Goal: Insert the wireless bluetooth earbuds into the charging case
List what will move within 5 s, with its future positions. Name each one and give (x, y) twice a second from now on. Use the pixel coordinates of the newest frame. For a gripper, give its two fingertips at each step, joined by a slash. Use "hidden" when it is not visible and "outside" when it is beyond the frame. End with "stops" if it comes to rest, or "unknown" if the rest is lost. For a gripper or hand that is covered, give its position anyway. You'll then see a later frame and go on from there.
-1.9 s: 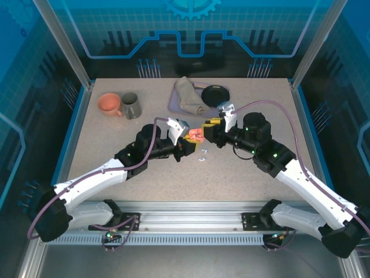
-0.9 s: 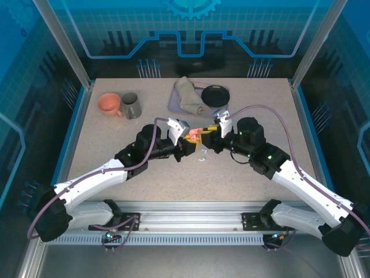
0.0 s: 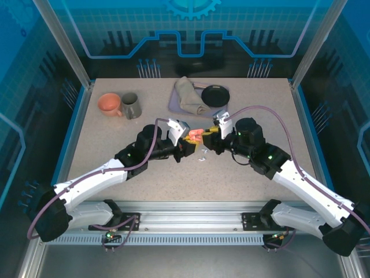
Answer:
robot's right gripper: (202, 135)/(207, 131) (202, 135)/(207, 132) (199, 137)/(203, 134) (197, 138)/(204, 133) (209, 126)/(218, 121) (208, 118)/(219, 116) (204, 126)/(215, 126) (201, 127)/(212, 127) (210, 130)/(223, 121) (214, 157)/(220, 132) (207, 157)/(209, 131)

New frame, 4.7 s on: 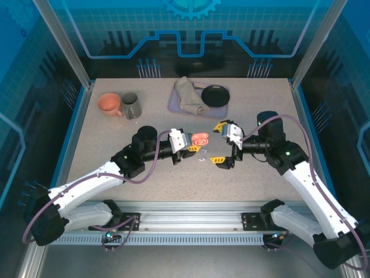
pink charging case: (199, 139) (199, 139) (199, 141) (199, 142) (200, 144) (200, 145) (200, 147) (204, 146) (210, 142) (215, 140) (215, 142)
robot's left gripper: (198, 141)/(200, 146) (199, 141)/(200, 147) (199, 141)/(200, 147) (199, 141)/(200, 147) (198, 144)/(199, 149) (199, 145)/(200, 151) (199, 146)/(200, 152) (198, 145)/(200, 153) (191, 139)/(196, 156) (171, 136)/(180, 155) (163, 135)/(176, 158)
robot's right gripper: (211, 158)/(214, 132) (205, 158)/(206, 132) (204, 161)/(203, 134) (206, 164)/(206, 136) (208, 160)/(208, 137) (205, 154)/(206, 142) (203, 153)/(203, 144) (203, 151)/(203, 146) (209, 149)/(210, 144) (220, 142)/(223, 139) (223, 141)/(226, 139)

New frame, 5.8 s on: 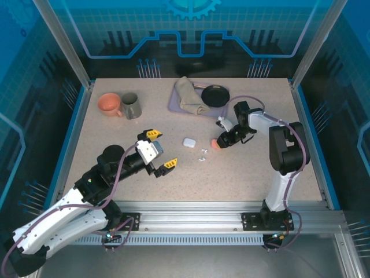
robot's left gripper: (162, 135)/(176, 158) (165, 135)/(179, 157) (144, 127)/(163, 133) (136, 134)/(151, 129) (139, 136)/(153, 131) (139, 137)/(153, 131) (138, 137)/(153, 132) (147, 143)/(159, 135) (163, 147)/(172, 140) (180, 144)/(187, 140) (182, 144)/(186, 142)
robot's right gripper: (218, 146)/(221, 145) (217, 146)/(223, 143) (210, 144)/(222, 130) (195, 152)/(200, 135) (189, 151)/(192, 136) (190, 149)/(191, 139) (189, 148)/(190, 140) (191, 151)/(192, 144) (189, 147)/(190, 139) (187, 147)/(187, 139) (186, 148)/(187, 140)

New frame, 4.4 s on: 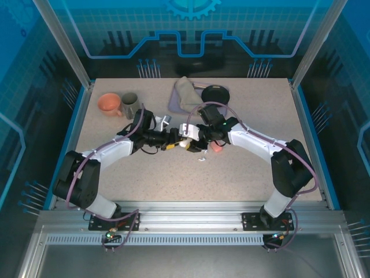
robot's left gripper: (178, 144)/(186, 139) (182, 144)/(186, 141) (182, 144)/(185, 143) (184, 140)/(186, 140) (183, 143)/(185, 146) (187, 145)/(189, 149) (188, 145)/(189, 149) (187, 144)/(190, 153) (187, 143)/(191, 154) (188, 146)/(190, 151) (188, 145)/(190, 150)
robot's right gripper: (187, 147)/(187, 139) (186, 148)/(187, 140) (186, 149)/(187, 141) (188, 152)/(191, 136) (200, 150)/(205, 127) (196, 152)/(196, 137) (195, 150)/(194, 143) (195, 150)/(194, 146) (194, 149)/(194, 145) (195, 150)/(194, 144) (202, 152)/(204, 133)

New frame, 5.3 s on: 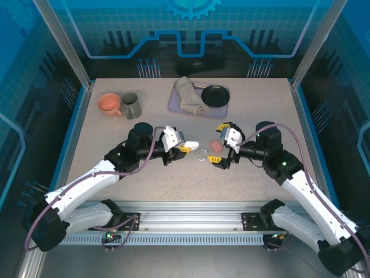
robot's right gripper: (209, 156)/(217, 131) (210, 158)/(219, 134) (198, 161)/(204, 136) (193, 151)/(199, 129) (193, 150)/(198, 128) (195, 146)/(202, 124) (198, 145)/(205, 122) (193, 155)/(197, 131) (193, 151)/(197, 129) (194, 148)/(198, 126) (195, 144)/(201, 123)

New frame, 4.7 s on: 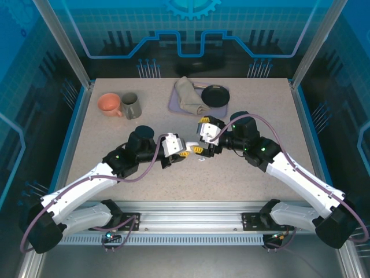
white charging case: (191, 147) (190, 145) (186, 147) (183, 148) stops
robot's left gripper: (187, 147)/(188, 152) (187, 147)/(188, 152) (181, 149)/(183, 154) stops
robot's right gripper: (194, 146)/(200, 124) (198, 143)/(204, 121) (218, 133)/(233, 120) (212, 148)/(222, 148) (207, 152)/(215, 153) (202, 148)/(209, 149) (203, 150)/(209, 151) (204, 151)/(209, 152) (204, 151)/(209, 152) (204, 150)/(208, 150) (208, 145)/(211, 145)

